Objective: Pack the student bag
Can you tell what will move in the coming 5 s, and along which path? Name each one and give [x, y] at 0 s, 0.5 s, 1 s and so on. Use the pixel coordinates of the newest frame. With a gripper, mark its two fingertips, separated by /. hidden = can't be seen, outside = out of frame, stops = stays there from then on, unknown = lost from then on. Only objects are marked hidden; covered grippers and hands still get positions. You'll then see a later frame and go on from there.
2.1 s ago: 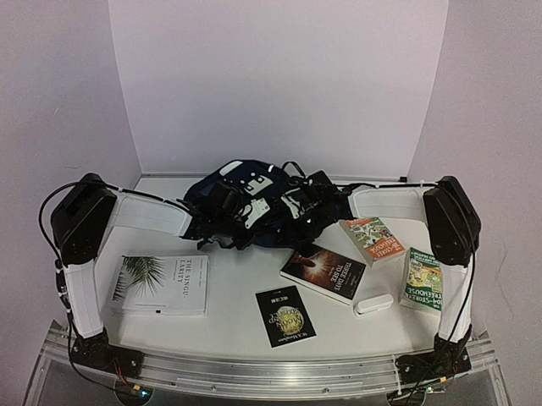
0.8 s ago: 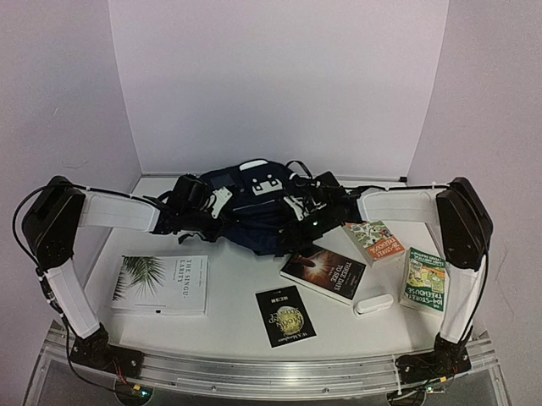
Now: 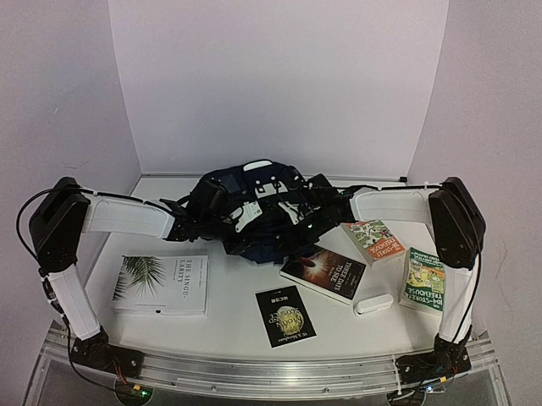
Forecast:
navy backpack: [253, 210] [253, 209] [252, 210] [249, 212] [247, 214] [245, 218] [247, 219] [251, 214] [256, 210] stops
left gripper: [239, 251]/[230, 254] [227, 249]/[222, 251] [218, 246]/[215, 248] [221, 247]/[215, 249] [230, 253]/[222, 256] [220, 251]/[216, 254] [208, 242]/[205, 243] [206, 232]/[203, 233] [206, 221]/[203, 223] [211, 208]/[207, 214] [207, 195]/[203, 207]
right gripper: [278, 249]/[282, 252] [287, 240]/[290, 243] [287, 236]/[291, 239] [275, 241]/[280, 245] [268, 244]/[273, 247] [281, 246]/[284, 249] [298, 242]/[301, 244] [305, 229]/[308, 232] [312, 222]/[313, 224] [320, 216]/[323, 218] [309, 201]/[314, 209]

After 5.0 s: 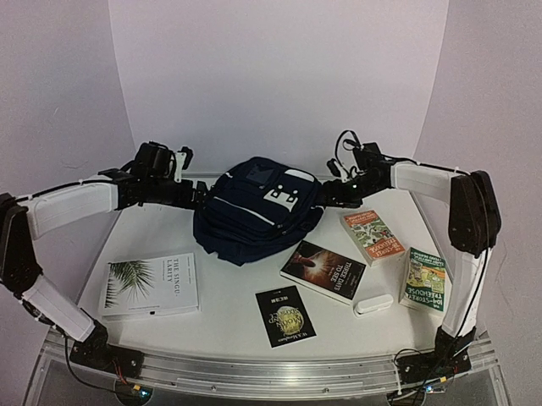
large white book with palm leaf cover: [152, 286] [152, 286] [159, 276] [166, 265] [173, 255] [216, 233] [235, 225] [242, 224] [252, 239] [261, 257] [265, 260]
left gripper: [209, 194]/[206, 206] [176, 213]/[172, 222] [175, 213]/[170, 223] [173, 213]/[169, 223] [171, 212]/[167, 223] [188, 212]/[184, 224] [211, 210]/[203, 222] [235, 209]/[222, 219] [241, 213]/[230, 221] [247, 216]/[240, 220] [252, 215]/[246, 220]
right gripper: [315, 198]/[319, 206] [232, 246]/[242, 256] [225, 244]/[233, 252] [219, 242]/[225, 248] [212, 241]/[216, 244] [256, 215]/[259, 218] [275, 201]/[279, 204] [280, 193]/[285, 197] [272, 190]/[281, 196] [262, 192]/[272, 199] [269, 188]/[281, 194]

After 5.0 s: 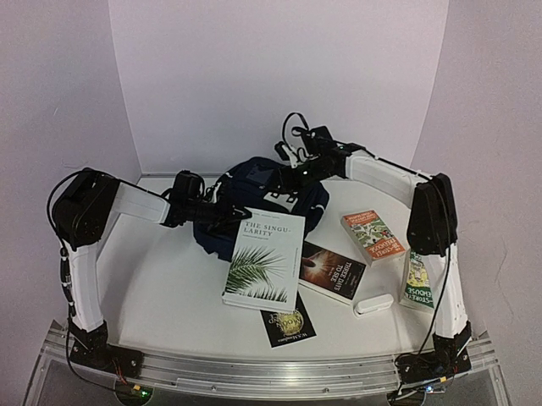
large white book with palm leaf cover: [265, 260] [266, 261] [266, 258] [256, 222] [241, 160] [229, 145] [234, 147] [257, 155] [273, 195] [270, 218] [257, 217]
left gripper: [252, 215]/[246, 220] [254, 216]/[248, 221] [255, 217]/[250, 221] [240, 184]/[235, 188] [209, 129]/[207, 133] [190, 126]/[188, 129] [195, 131]/[192, 134] [205, 153]/[199, 164] [213, 186]/[209, 196] [215, 212]/[213, 214] [212, 223]/[210, 222]
right gripper: [268, 185]/[280, 192] [281, 221]/[296, 226] [284, 230]/[299, 236] [293, 187]/[309, 197] [295, 169]/[308, 183] [262, 172]/[272, 184] [264, 163]/[271, 170] [294, 166]/[297, 169] [316, 199]/[319, 201] [315, 218]/[318, 219] [303, 215]/[307, 217]

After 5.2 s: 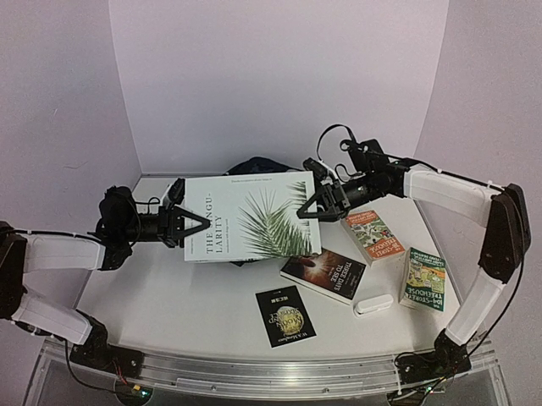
large white book with palm leaf cover: [252, 217] [227, 200] [163, 196] [143, 201] [141, 204] [141, 216] [143, 221] stops
left gripper: [210, 224]/[208, 222] [197, 210]/[195, 209] [150, 205]/[149, 210] [133, 210]/[132, 215] [132, 214]/[131, 219] [133, 223]/[131, 228] [133, 228]/[131, 233] stops
right gripper: [297, 214]/[302, 216] [287, 193]/[298, 202] [250, 208]/[263, 220] [233, 231]/[247, 243] [242, 236]/[246, 240] [247, 221]/[252, 224] [248, 229]/[258, 236] [232, 244]/[250, 253] [231, 250]/[248, 260] [236, 244]/[251, 253] [243, 251]/[249, 254]

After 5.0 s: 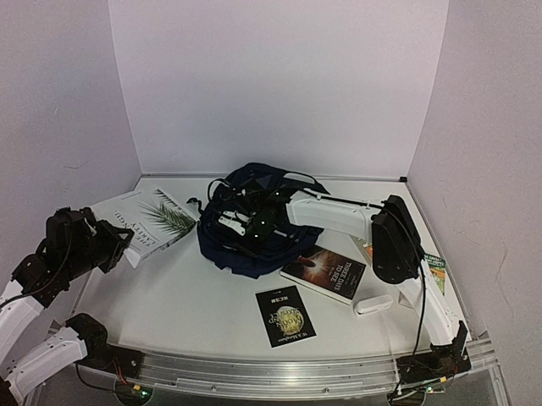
navy backpack: [261, 222] [258, 220] [266, 215] [263, 217] [249, 224] [242, 230] [249, 225] [249, 223] [249, 219] [252, 217] [253, 216]
large white book with palm leaf cover: [144, 224] [148, 223] [171, 238] [188, 238] [195, 223] [220, 216] [240, 207] [246, 205] [243, 206] [247, 206] [252, 206]
left gripper: [134, 232]/[132, 237] [134, 234]/[133, 239] [150, 250]/[148, 253] [170, 249]/[168, 253] [183, 230]/[181, 235] [211, 221]/[208, 227] [230, 207]/[227, 216] [236, 201]/[233, 213] [235, 200]/[223, 226] [239, 219]/[232, 229] [246, 212]/[239, 224]
right gripper: [243, 251]/[249, 255] [243, 229]/[247, 233] [250, 190]/[254, 193] [240, 188]/[244, 190] [229, 188]/[233, 190] [223, 194]/[227, 196] [229, 186]/[234, 188] [231, 183]/[235, 185] [232, 180]/[236, 182] stops

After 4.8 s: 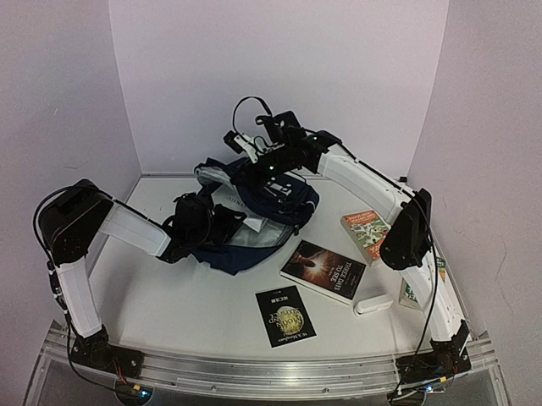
orange Treehouse book: [373, 238] [373, 238] [373, 238] [373, 238] [373, 238] [373, 238] [373, 238] [373, 238] [373, 238] [361, 243] [351, 247]
left gripper: [246, 216]/[241, 223] [246, 207]/[235, 224] [235, 208]/[227, 217] [242, 211]/[235, 218] [259, 216]/[253, 222] [276, 221]/[270, 227] [294, 220]/[288, 226] [313, 222]/[307, 229] [324, 229]/[318, 234] [334, 233]/[324, 240] [341, 235]/[328, 244]
right gripper: [234, 179]/[238, 182] [234, 179]/[238, 182] [232, 186]/[237, 188] [262, 194]/[270, 196] [306, 203]/[320, 203] [351, 212]/[370, 211] [365, 222]/[384, 222] [370, 225]/[390, 226] [375, 230]/[395, 231] [362, 235]/[382, 238] [351, 237]/[371, 240]

